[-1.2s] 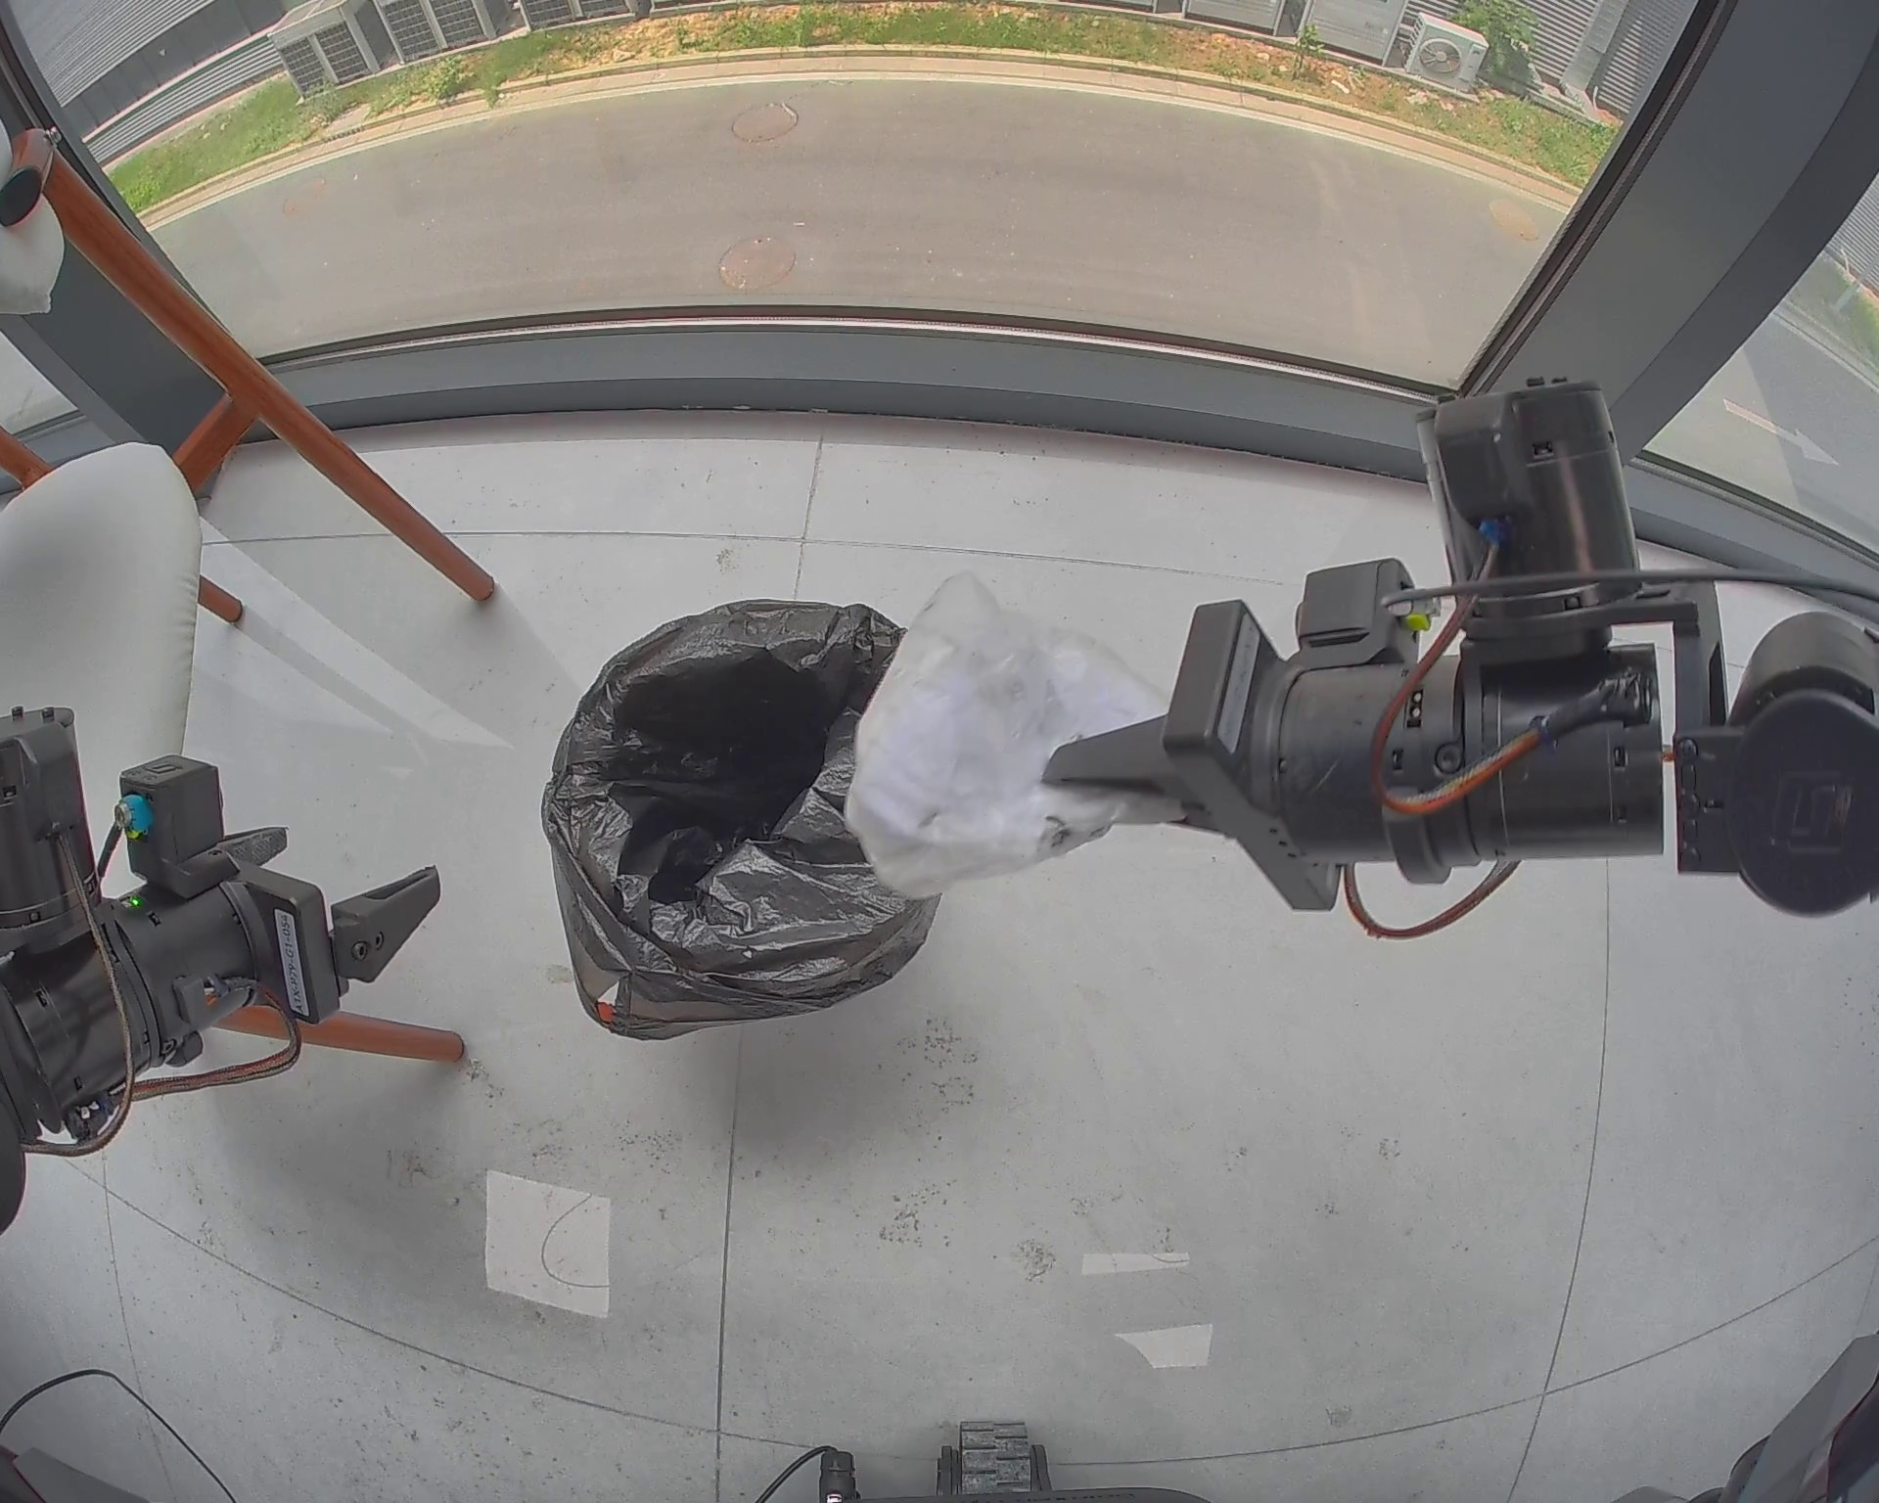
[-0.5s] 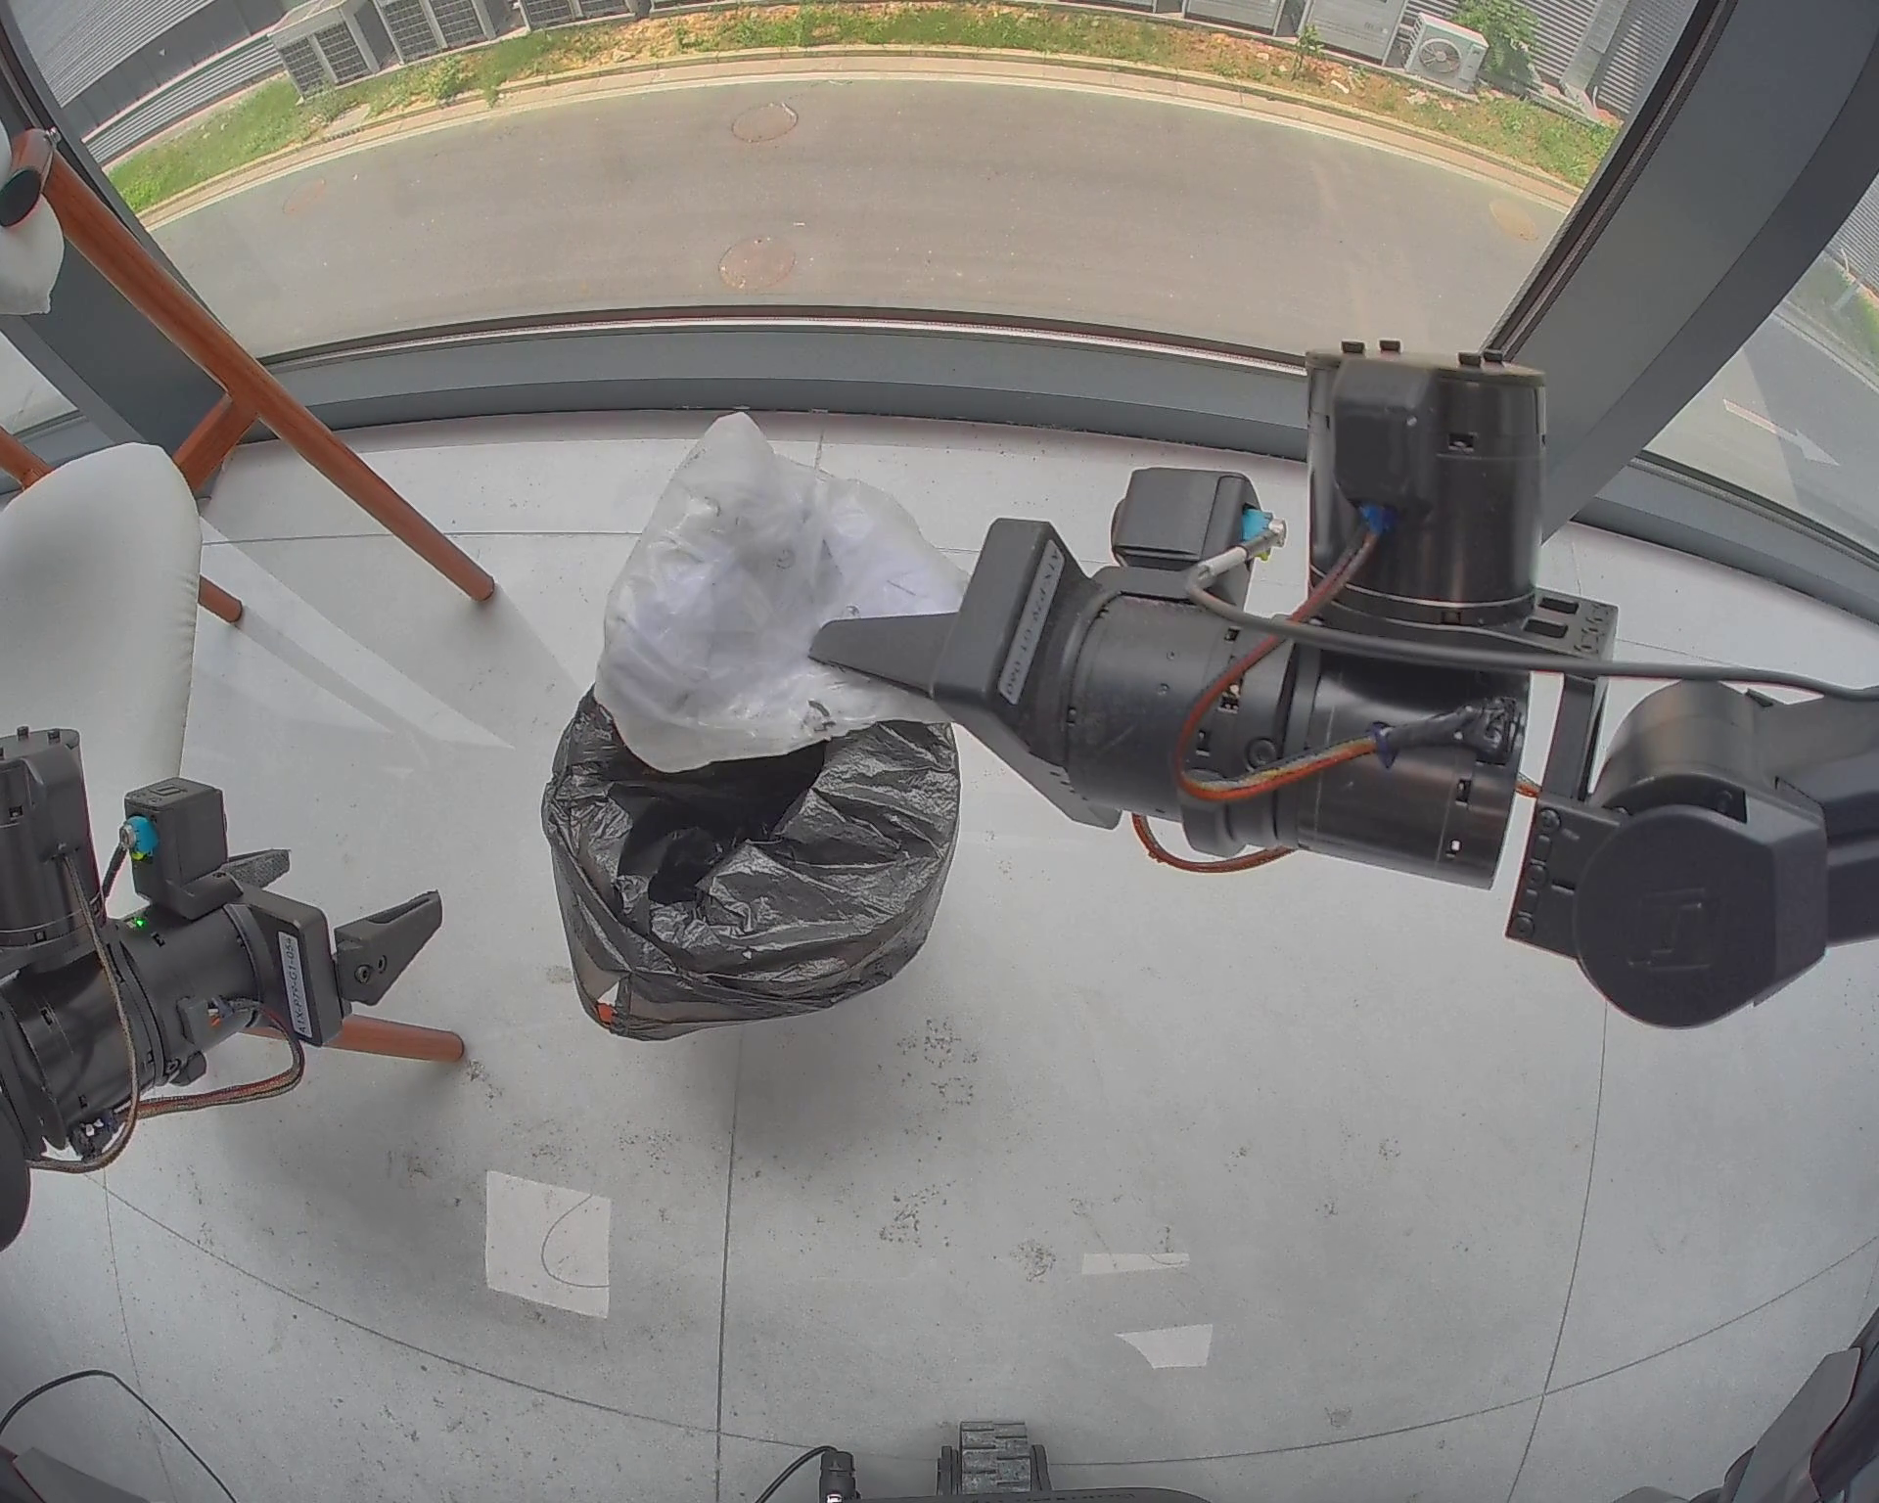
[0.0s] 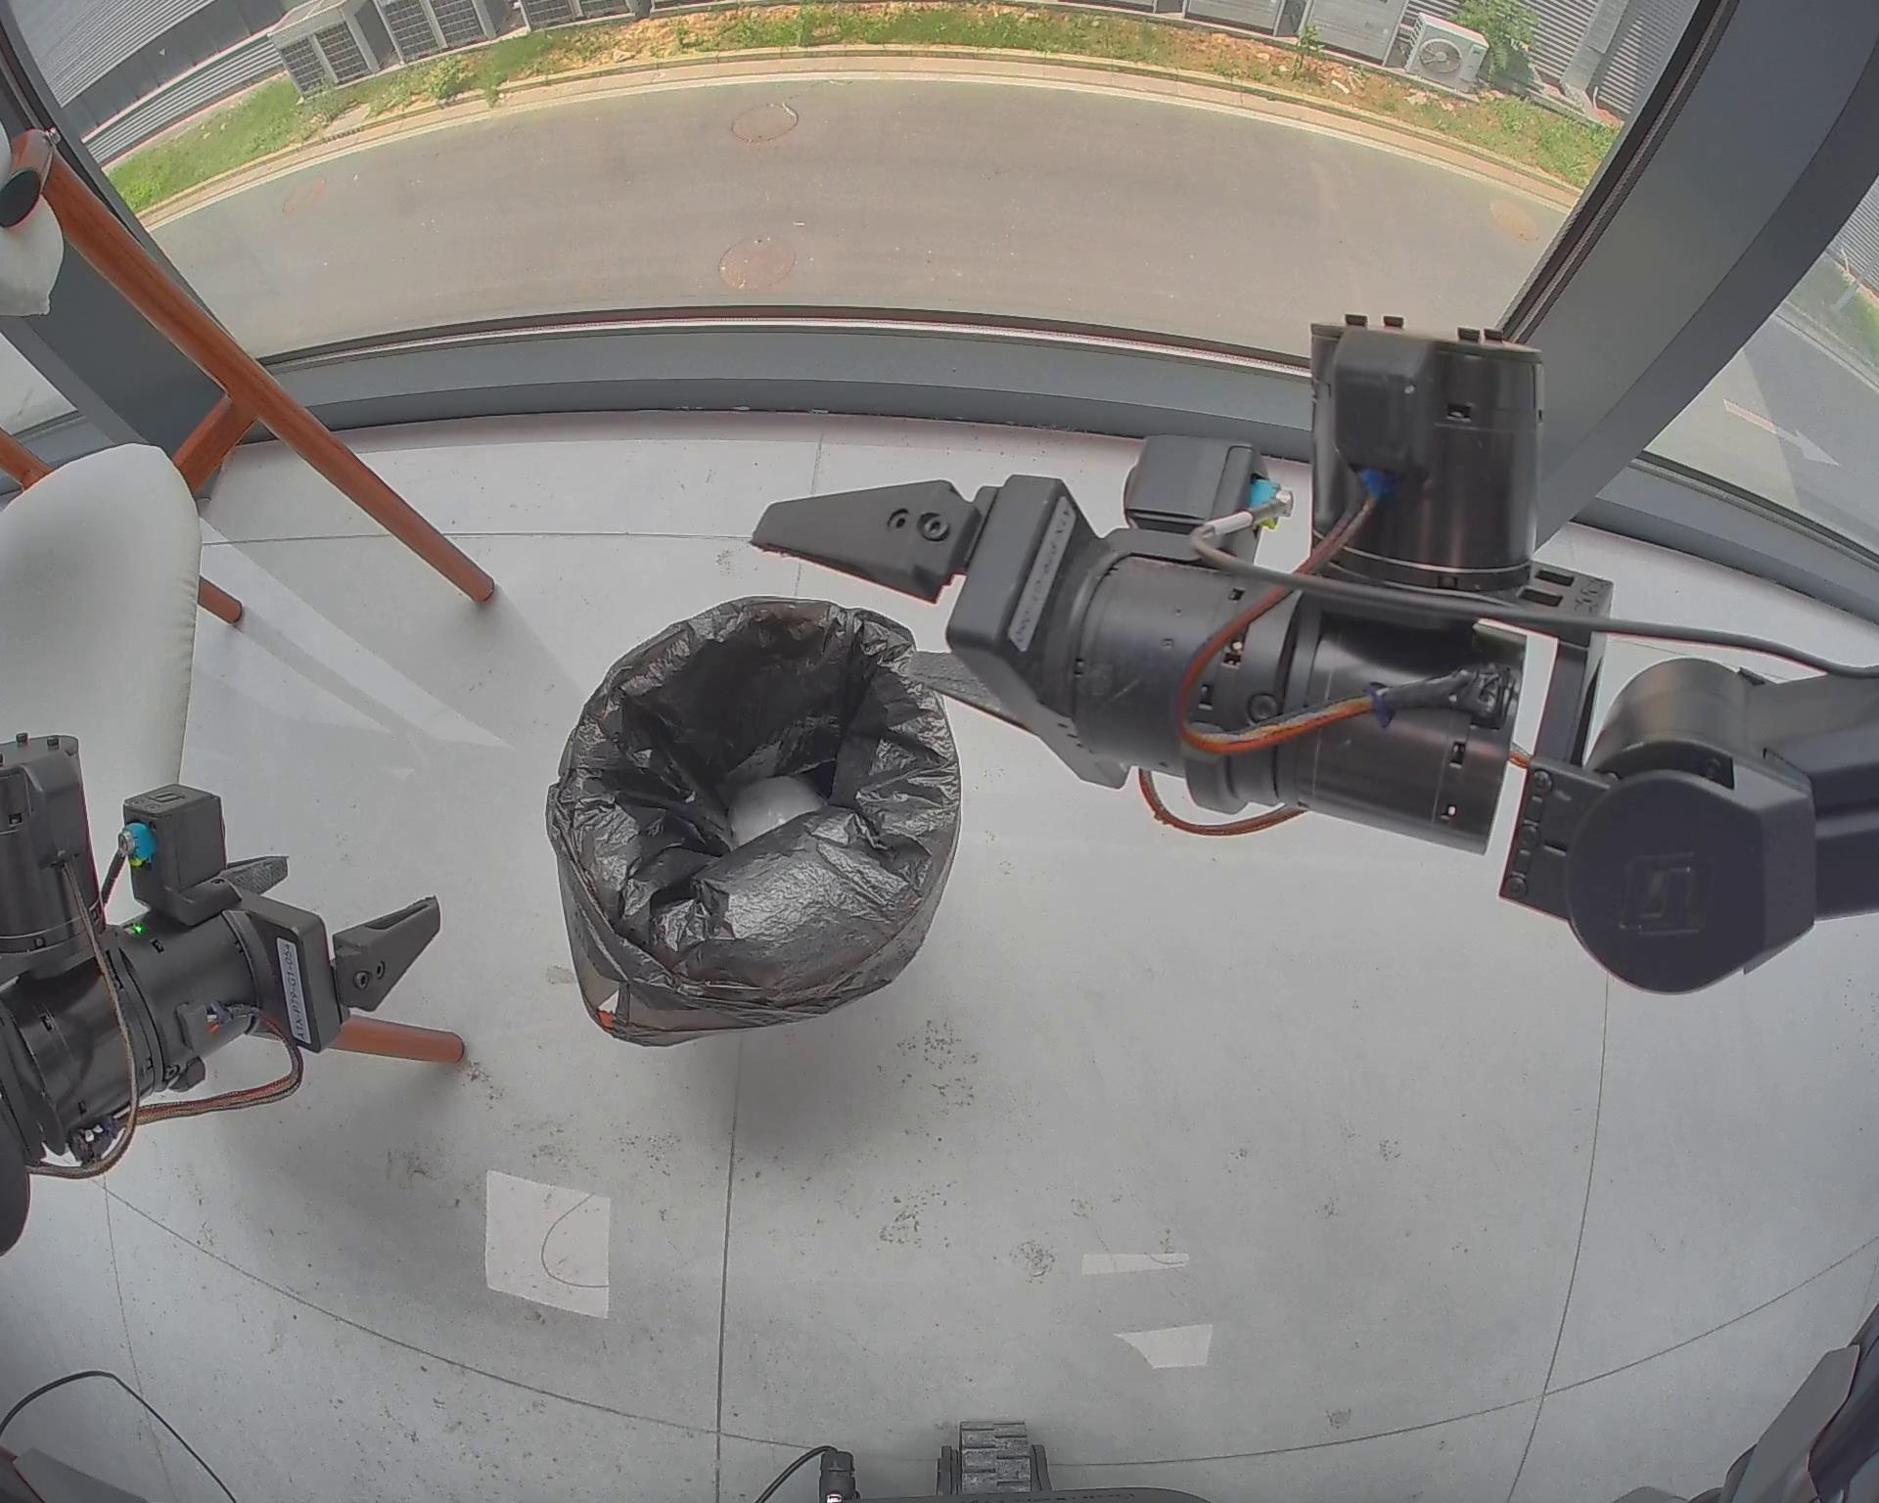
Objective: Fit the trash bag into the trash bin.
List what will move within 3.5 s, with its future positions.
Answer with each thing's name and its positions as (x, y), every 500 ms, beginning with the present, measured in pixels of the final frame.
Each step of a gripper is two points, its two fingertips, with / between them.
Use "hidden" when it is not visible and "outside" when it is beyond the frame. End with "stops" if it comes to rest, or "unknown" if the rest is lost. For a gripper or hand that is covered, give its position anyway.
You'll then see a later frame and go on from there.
robot's left gripper: (288, 872)/(432, 912) (254, 906)/(396, 945) (176, 1033)/(316, 1086) (144, 1159)/(284, 1240) (137, 1275)/(284, 1377) (105, 1262)/(245, 1349) (93, 1264)/(225, 1332) (102, 1265)/(242, 1346)
robot's right gripper: (761, 541)/(911, 671) (1113, 509)/(1225, 655) (1577, 656)/(1639, 752) (1765, 876)/(1814, 912) (1754, 1139)/(1827, 1095) (1740, 1273)/(1846, 1196) (1750, 1276)/(1854, 1198) (1755, 1271)/(1858, 1191)

